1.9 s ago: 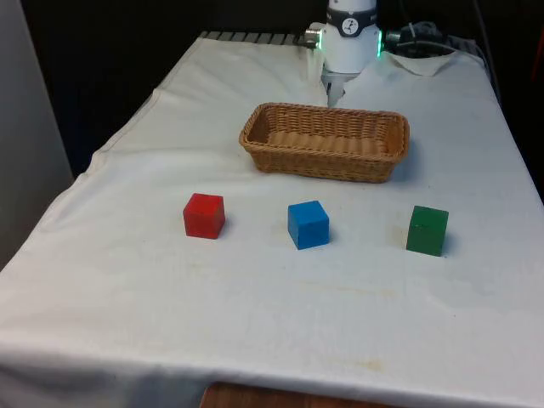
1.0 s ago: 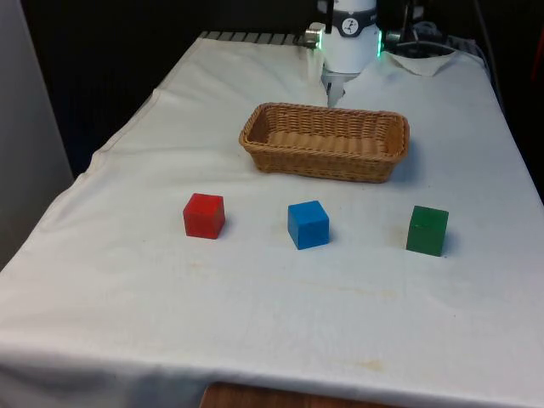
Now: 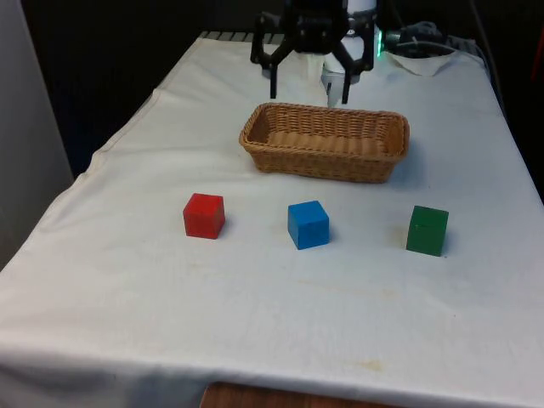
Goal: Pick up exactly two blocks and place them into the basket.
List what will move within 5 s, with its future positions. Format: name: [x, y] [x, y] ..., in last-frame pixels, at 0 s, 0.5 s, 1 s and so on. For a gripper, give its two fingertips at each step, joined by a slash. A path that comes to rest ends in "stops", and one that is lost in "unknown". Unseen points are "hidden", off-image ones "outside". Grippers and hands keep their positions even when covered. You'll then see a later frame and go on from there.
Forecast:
red block: [204, 216] [204, 216] [204, 216] [204, 216] [204, 216] [203, 216] [196, 215] [186, 208] [188, 184] [195, 155] [208, 119]
black two-finger gripper: [273, 98]/[344, 104] [243, 132]/[312, 138] [212, 162]/[278, 168] [183, 183]/[246, 189] [165, 201]/[225, 207] [161, 215]/[220, 221] [158, 217]/[213, 223] [167, 217]/[204, 221] [169, 192]/[207, 196] [175, 163]/[214, 166] [189, 127]/[227, 130]

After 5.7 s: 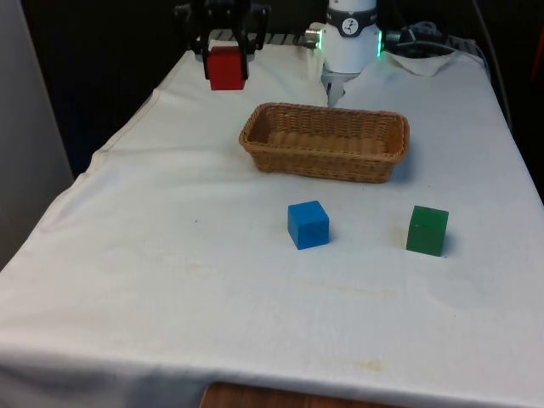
red block: [226, 68] [235, 65] [245, 64] [260, 66] [280, 81] [295, 102] [303, 122] [307, 130] stops
black two-finger gripper: [207, 78]/[246, 78] [216, 76]/[254, 74] [227, 74]/[264, 72] [244, 76]/[278, 74] [264, 90]/[297, 89] [280, 110]/[312, 111] [288, 129]/[318, 131] [286, 133]/[325, 136] [287, 125]/[337, 128] [305, 111]/[358, 112] [329, 108]/[386, 107]

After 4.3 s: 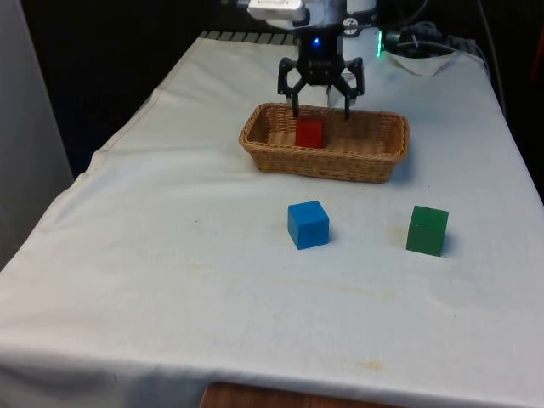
green block: [428, 230] [428, 230] [428, 230] [428, 230] [428, 230] [428, 230] [428, 230] [427, 230] [439, 215] [455, 184] [442, 148]
black two-finger gripper: [296, 116]/[347, 119] [320, 103]/[375, 102] [343, 116]/[402, 114] [370, 133]/[432, 132] [391, 160]/[456, 159] [397, 194]/[463, 194] [396, 231]/[462, 233] [402, 245]/[451, 248] [416, 235]/[458, 237] [431, 205]/[474, 206] [420, 169]/[462, 169]

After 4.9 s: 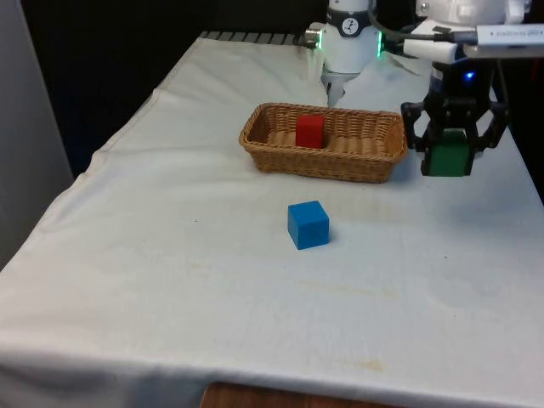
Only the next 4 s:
green block: [447, 153] [423, 128] [400, 114] [378, 103] [366, 114] [360, 129] [355, 138] [351, 144] [351, 144]
black two-finger gripper: [425, 174]/[468, 174] [402, 150]/[442, 150] [379, 134]/[418, 134] [358, 122]/[394, 122] [347, 131]/[381, 133] [342, 144]/[375, 147] [333, 148]/[375, 152] [323, 149]/[377, 154] [327, 126]/[383, 131]

